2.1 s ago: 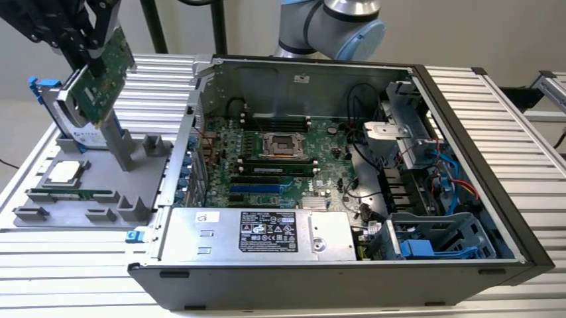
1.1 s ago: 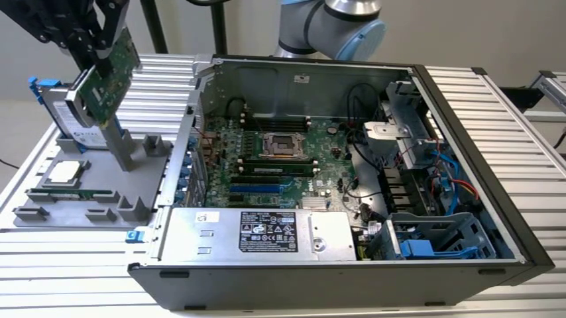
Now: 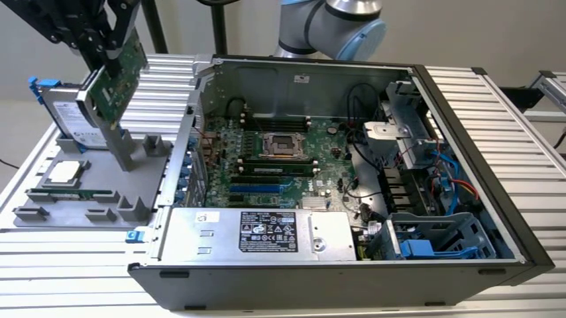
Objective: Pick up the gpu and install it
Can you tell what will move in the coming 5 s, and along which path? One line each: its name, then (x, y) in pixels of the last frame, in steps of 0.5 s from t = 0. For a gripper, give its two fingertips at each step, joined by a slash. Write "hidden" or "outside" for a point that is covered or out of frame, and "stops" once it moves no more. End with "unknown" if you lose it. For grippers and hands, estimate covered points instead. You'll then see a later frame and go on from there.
graphics card: (113, 79) (118, 80) (122, 81) (126, 81) (130, 81) (134, 81) (139, 81) (143, 82) (148, 82) (153, 82) (159, 83)
gripper: (107, 74)/(107, 74) (111, 74)/(111, 74) (116, 74)/(116, 74) (120, 74)/(120, 74) (125, 74)/(125, 74) (129, 74)/(129, 74) (134, 74)/(134, 74) (139, 75)/(139, 75) (144, 75)/(144, 75) (150, 75)/(150, 75) (156, 75)/(156, 75)

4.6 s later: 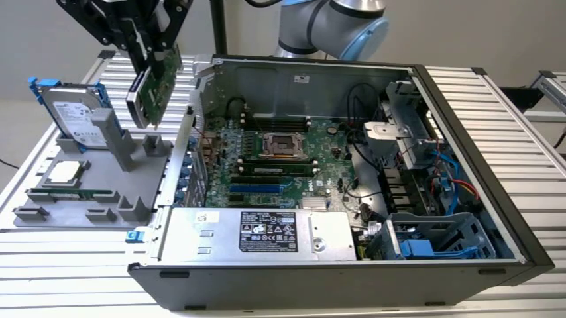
graphics card: (154, 82) (160, 83) (166, 83) (172, 83) (177, 83) (182, 84) (188, 84) (193, 84) (198, 84) (203, 85) (208, 85)
gripper: (151, 75)/(151, 75) (157, 75)/(157, 75) (164, 75)/(164, 75) (170, 76)/(170, 76) (176, 76)/(176, 76) (182, 76)/(182, 76) (187, 76)/(187, 76) (193, 76)/(193, 76) (199, 76)/(199, 76) (204, 77)/(204, 77) (209, 77)/(209, 77)

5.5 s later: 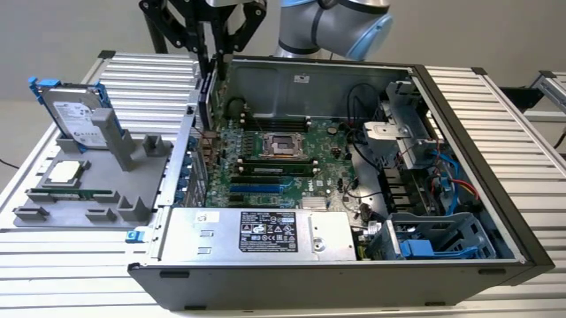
graphics card: (213, 85) (218, 85) (222, 85) (226, 86) (231, 86) (235, 86) (239, 86) (243, 86) (248, 86) (252, 87) (256, 87)
gripper: (214, 77)/(214, 77) (219, 77)/(219, 77) (224, 77)/(224, 77) (228, 77)/(228, 77) (233, 77)/(233, 77) (237, 78)/(237, 78) (241, 78)/(241, 78) (245, 78)/(245, 78) (249, 78)/(249, 78) (254, 78)/(254, 78) (258, 78)/(258, 78)

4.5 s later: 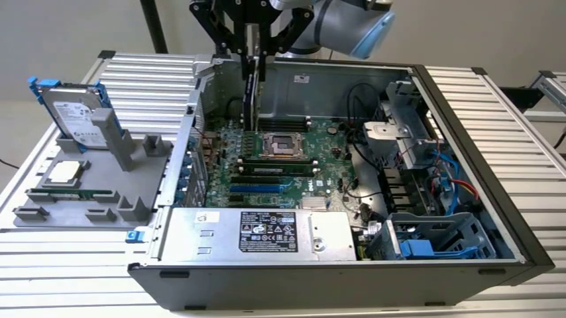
graphics card: (252, 87) (256, 87) (261, 87) (265, 87) (269, 87) (273, 87) (275, 87) stops
gripper: (254, 78)/(254, 78) (258, 78)/(258, 78) (262, 78)/(262, 78) (266, 79)/(266, 79) (269, 79)/(269, 79) (273, 79)/(273, 79) stops

